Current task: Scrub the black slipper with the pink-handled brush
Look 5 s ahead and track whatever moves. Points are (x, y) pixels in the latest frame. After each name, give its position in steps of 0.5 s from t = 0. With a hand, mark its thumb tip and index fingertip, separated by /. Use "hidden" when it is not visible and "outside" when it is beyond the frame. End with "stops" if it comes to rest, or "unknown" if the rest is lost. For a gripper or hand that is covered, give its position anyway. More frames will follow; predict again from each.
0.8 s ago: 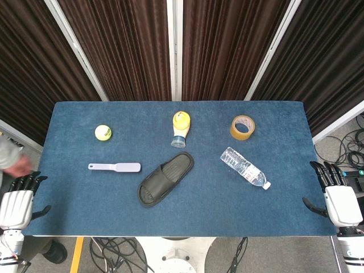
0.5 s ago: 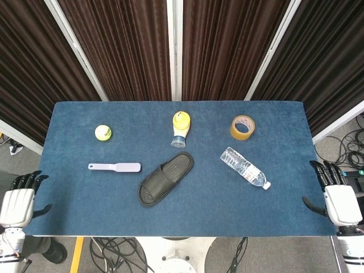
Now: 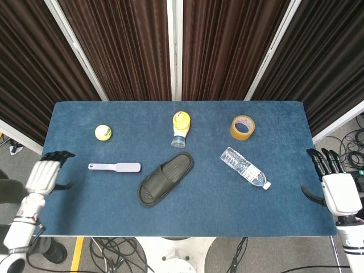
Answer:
pale pink-handled brush: (115, 167) (115, 167) (116, 168) (117, 169) (118, 168) (119, 157) (121, 166) (127, 182) (134, 182) (139, 176) (140, 178)
left robot hand: (73, 184)/(75, 155) (97, 173)/(102, 154) (103, 179)/(108, 160) (109, 183)/(113, 166) (112, 178)/(112, 166) (113, 164)/(112, 156) (115, 171)/(116, 162) (120, 185)/(124, 176) (128, 185)/(132, 176) (132, 180)/(136, 171) (134, 181)/(138, 173)
right robot hand: (301, 187)/(307, 150) (301, 187)/(307, 150) (303, 188)/(309, 151) (305, 189)/(311, 153) (305, 191)/(312, 154) (296, 191)/(298, 155) (250, 187)/(239, 153) (202, 182)/(180, 154) (186, 179)/(166, 158) stops

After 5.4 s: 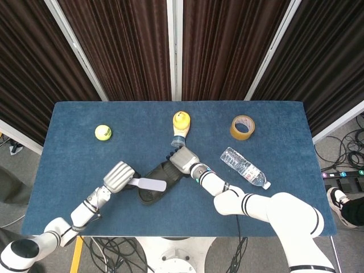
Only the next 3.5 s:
pale pink-handled brush: (140, 183) (137, 177) (135, 178) (132, 177) (129, 186) (118, 179) (112, 169) (114, 171)
left robot hand: (135, 185)/(140, 177) (133, 181)/(137, 173) (131, 183)/(135, 174) (128, 181)/(132, 172) (125, 190)/(129, 181) (114, 184)/(117, 175) (112, 179)/(113, 157) (86, 183)/(83, 148)
right robot hand: (185, 177)/(167, 158) (185, 177)/(167, 158) (185, 177)/(167, 158) (185, 177)/(167, 158) (186, 178)/(166, 158) (189, 177)/(167, 153) (209, 169)/(189, 139) (253, 169)/(245, 134)

